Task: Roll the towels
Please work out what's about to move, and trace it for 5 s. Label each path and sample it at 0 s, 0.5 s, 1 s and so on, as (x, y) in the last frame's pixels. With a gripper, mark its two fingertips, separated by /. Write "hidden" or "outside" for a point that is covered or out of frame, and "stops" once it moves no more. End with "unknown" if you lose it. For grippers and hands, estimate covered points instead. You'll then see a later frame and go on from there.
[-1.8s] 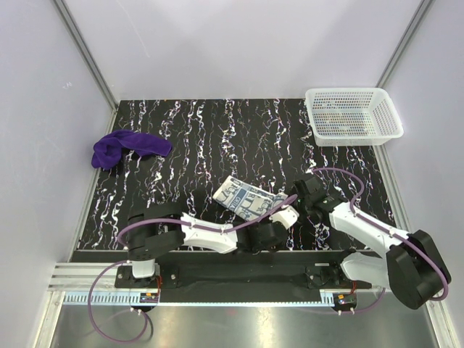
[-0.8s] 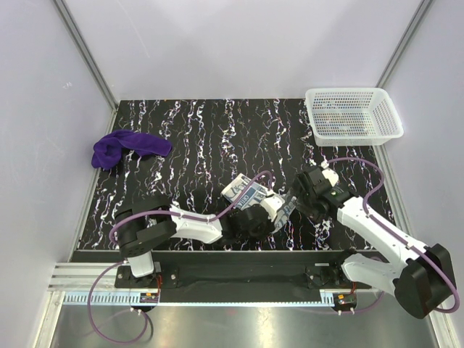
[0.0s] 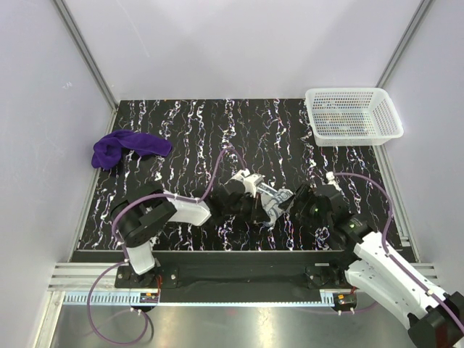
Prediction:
blue and white patterned towel: (264, 200) (264, 201) (264, 201) (264, 201) (264, 201) (261, 200) (260, 200) (262, 199) (267, 197) (272, 199) (274, 200)
robot's left gripper: (269, 219)/(269, 219) (270, 222)/(271, 222) (270, 222)/(270, 222) (270, 223)/(271, 223) (262, 218)/(271, 218) (260, 220)/(273, 234) (266, 219)/(280, 238) (270, 217)/(276, 224) (274, 217)/(274, 217) (274, 219)/(274, 219) (277, 224)/(277, 224)
robot's right gripper: (280, 206)/(296, 216) (273, 206)/(288, 217) (272, 209)/(285, 219) (273, 211)/(277, 214) (275, 212)/(278, 215) (274, 212)/(277, 214) (273, 213)/(276, 215) (275, 213)/(278, 215) (275, 211)/(282, 215) (283, 198)/(303, 209) (300, 187)/(319, 201)

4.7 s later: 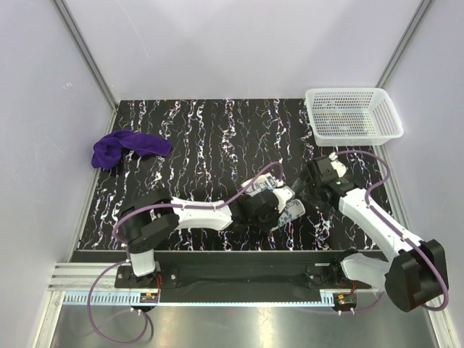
blue and white patterned towel: (274, 201) (274, 200) (273, 199) (273, 199) (269, 199) (262, 199) (252, 201) (246, 201) (246, 201) (244, 199) (241, 198)
robot's left gripper: (276, 223)/(276, 223) (277, 221)/(277, 221) (270, 214)/(270, 214) (270, 214)/(270, 214) (271, 214)/(271, 214) (259, 212)/(266, 211) (243, 202)/(255, 207) (248, 213)/(262, 226) (255, 217)/(256, 218) (255, 216)/(256, 217) (249, 213)/(251, 214)
robot's right gripper: (293, 192)/(314, 205) (294, 192)/(311, 204) (281, 207)/(294, 219) (276, 206)/(288, 218) (273, 207)/(278, 211) (267, 205)/(272, 208) (258, 206)/(262, 208) (256, 209)/(261, 211) (257, 210)/(262, 212) (259, 204)/(277, 211) (287, 173)/(306, 184)

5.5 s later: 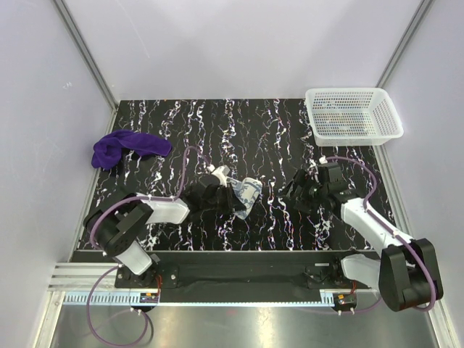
blue and white patterned towel: (242, 197) (242, 199) (238, 201) (236, 202) (234, 203) (235, 203) (236, 204) (238, 204) (238, 201) (239, 198) (237, 197)
robot's left gripper: (243, 208)/(245, 208) (243, 210)/(244, 210) (243, 213)/(244, 212) (241, 214)/(243, 211) (231, 208)/(241, 205) (233, 209)/(248, 215) (240, 211)/(256, 221) (245, 214)/(248, 216) (245, 215)/(247, 216) (241, 211)/(244, 211) (232, 206)/(234, 206)
robot's right gripper: (279, 195)/(294, 206) (257, 200)/(271, 209) (242, 198)/(253, 204) (240, 203)/(245, 205) (240, 203)/(244, 205) (242, 204)/(247, 206) (244, 207)/(249, 209) (246, 207)/(251, 208) (244, 203)/(262, 208) (267, 181)/(286, 190) (264, 189)/(281, 198)

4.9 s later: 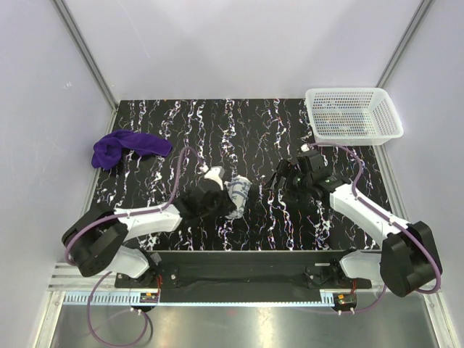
blue and white patterned towel: (237, 196) (233, 198) (232, 200) (231, 202) (230, 200) (243, 172) (297, 119) (326, 101) (325, 122) (320, 122) (320, 121)
robot's left gripper: (233, 207)/(235, 207) (230, 208)/(231, 207) (229, 210)/(230, 209) (228, 214)/(229, 213) (228, 216)/(229, 213) (226, 208)/(231, 200) (213, 208)/(226, 205) (208, 219)/(222, 218) (211, 216)/(225, 215) stops
robot's right gripper: (265, 188)/(282, 197) (255, 191)/(269, 199) (239, 200)/(251, 206) (228, 200)/(238, 205) (229, 204)/(232, 205) (241, 176)/(244, 177) (314, 101)/(317, 103) (326, 100)/(328, 102) (325, 127)/(326, 129) (314, 128)/(322, 131) (313, 125)/(328, 130)

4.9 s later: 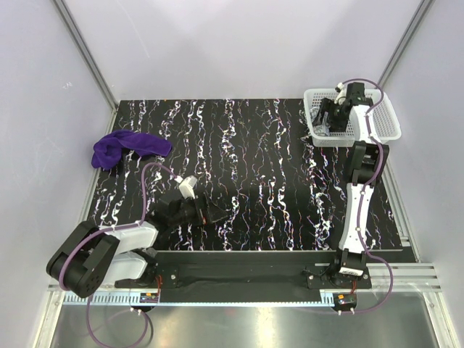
purple towel: (128, 147) (128, 147) (128, 147) (128, 147) (128, 147) (129, 147) (131, 146) (152, 154) (185, 162) (219, 169) (228, 170)
robot's left gripper: (212, 215)/(226, 214) (212, 215)/(226, 214) (199, 195)/(218, 192) (156, 168)/(175, 156) (158, 168)/(172, 155) (158, 155)/(166, 144) (165, 149)/(165, 149) (183, 142)/(183, 142) (250, 181)/(263, 175) (201, 161)/(219, 150) (181, 183)/(199, 173)
robot's right gripper: (313, 125)/(328, 130) (323, 110)/(338, 118) (317, 99)/(334, 107) (249, 162)/(266, 164) (253, 181)/(272, 181) (253, 183)/(272, 184) (254, 187)/(274, 187) (258, 186)/(278, 186) (274, 194)/(296, 198) (267, 200)/(288, 206) (265, 187)/(284, 193)

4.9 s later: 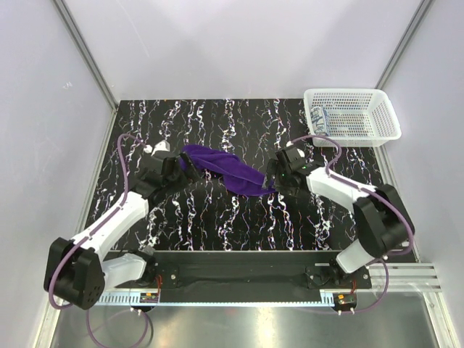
purple towel: (228, 170) (228, 170) (230, 166) (280, 174) (269, 152) (257, 190) (255, 206) (255, 206) (256, 206) (255, 202) (250, 180)
robot's left gripper: (182, 184)/(200, 174) (177, 188)/(196, 178) (172, 190)/(191, 179) (176, 175)/(194, 164) (195, 175)/(214, 169) (182, 162)/(203, 157) (197, 174)/(215, 169) (221, 206)/(238, 201) (228, 210)/(243, 204) (240, 201)/(243, 200) (237, 186)/(237, 186)
robot's right gripper: (264, 188)/(284, 193) (270, 183)/(281, 186) (274, 179)/(274, 179) (294, 135)/(294, 135) (290, 119)/(290, 119) (285, 146)/(285, 146) (285, 193)/(285, 193) (284, 192)/(284, 192) (284, 194)/(284, 194) (285, 194)/(285, 194) (283, 186)/(283, 186)

